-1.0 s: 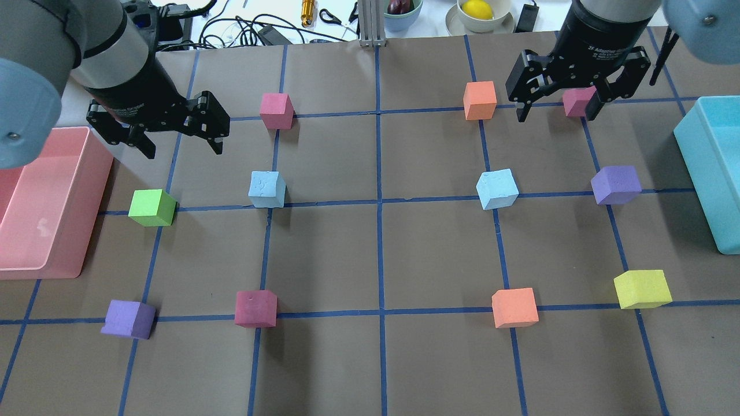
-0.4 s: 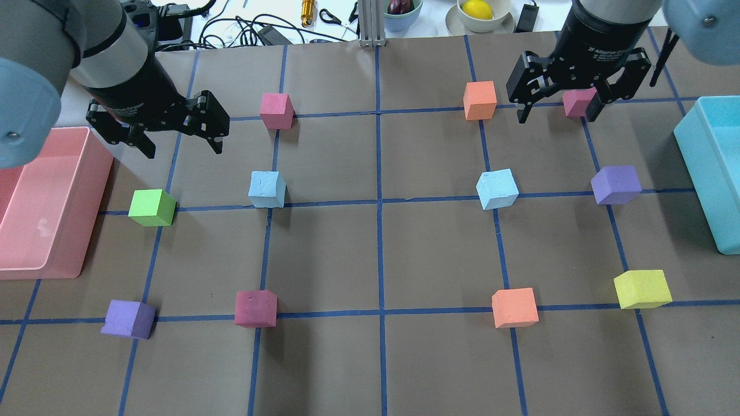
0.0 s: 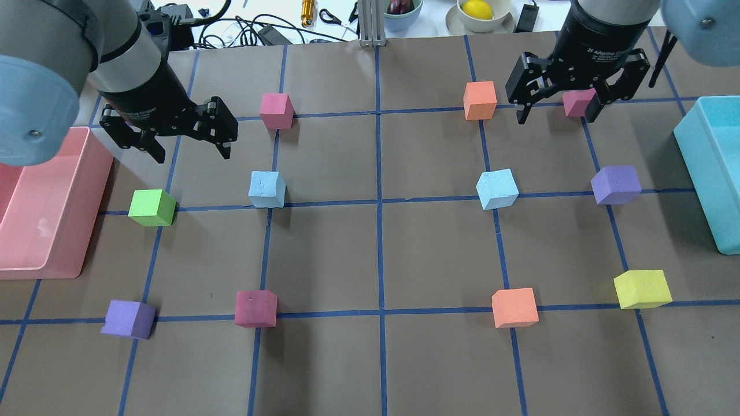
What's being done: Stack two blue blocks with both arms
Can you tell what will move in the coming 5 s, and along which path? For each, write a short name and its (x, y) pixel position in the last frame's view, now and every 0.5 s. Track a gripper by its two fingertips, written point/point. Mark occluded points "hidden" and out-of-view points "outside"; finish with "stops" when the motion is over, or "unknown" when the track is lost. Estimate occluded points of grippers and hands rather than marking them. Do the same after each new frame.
light blue block: (267, 190) (267, 190) (267, 190) (267, 190) (267, 190) (270, 190) (271, 189) (268, 178) (260, 173) stops
light blue block: (497, 188) (497, 188) (497, 188) (497, 188) (497, 188) (497, 188) (497, 187) (477, 177) (419, 198) (398, 212) (392, 222)
robot's left gripper: (167, 159)/(226, 155) (194, 171)/(247, 167) (216, 173)/(262, 166) (234, 180)/(276, 174) (248, 193)/(289, 189) (255, 191)/(290, 188) (259, 192)/(282, 190) (258, 180)/(281, 179) (250, 174)/(272, 172) (244, 172)/(267, 171) (249, 176)/(271, 175)
robot's right gripper: (522, 120)/(585, 118) (522, 122)/(585, 120) (516, 126)/(572, 125) (493, 138)/(540, 138) (480, 169)/(522, 167) (476, 181)/(516, 178) (482, 182)/(506, 181) (464, 167)/(490, 166) (403, 186)/(429, 188) (378, 210)/(402, 211) (374, 222)/(397, 222)

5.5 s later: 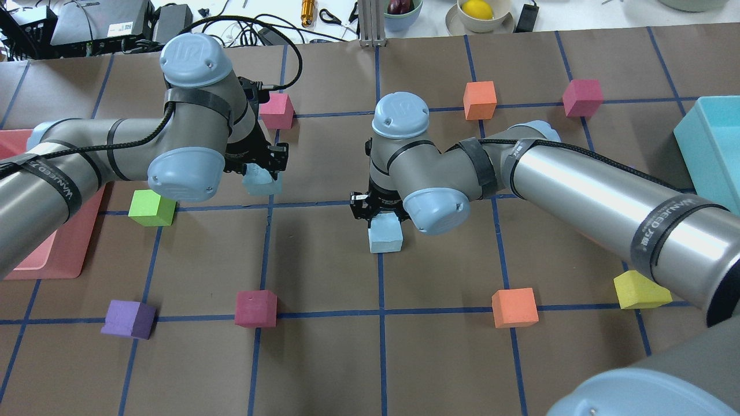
light blue block: (262, 177) (268, 179) (290, 192) (332, 212) (365, 224) (377, 221) stops
robot's left gripper: (252, 178)/(275, 177) (252, 178)/(276, 177) (275, 190)/(299, 188) (324, 214)/(348, 212) (356, 224)/(380, 221) (364, 221)/(387, 218) (367, 227)/(393, 224) (358, 221)/(401, 217) (291, 180)/(341, 179) (190, 150)/(243, 148) (156, 139)/(216, 134)
robot's right gripper: (373, 224)/(396, 225) (361, 212)/(402, 214) (397, 161)/(441, 165) (465, 126)/(516, 130) (501, 138)/(560, 139) (521, 128)/(581, 129) (518, 109)/(580, 114) (522, 110)/(585, 114) stops

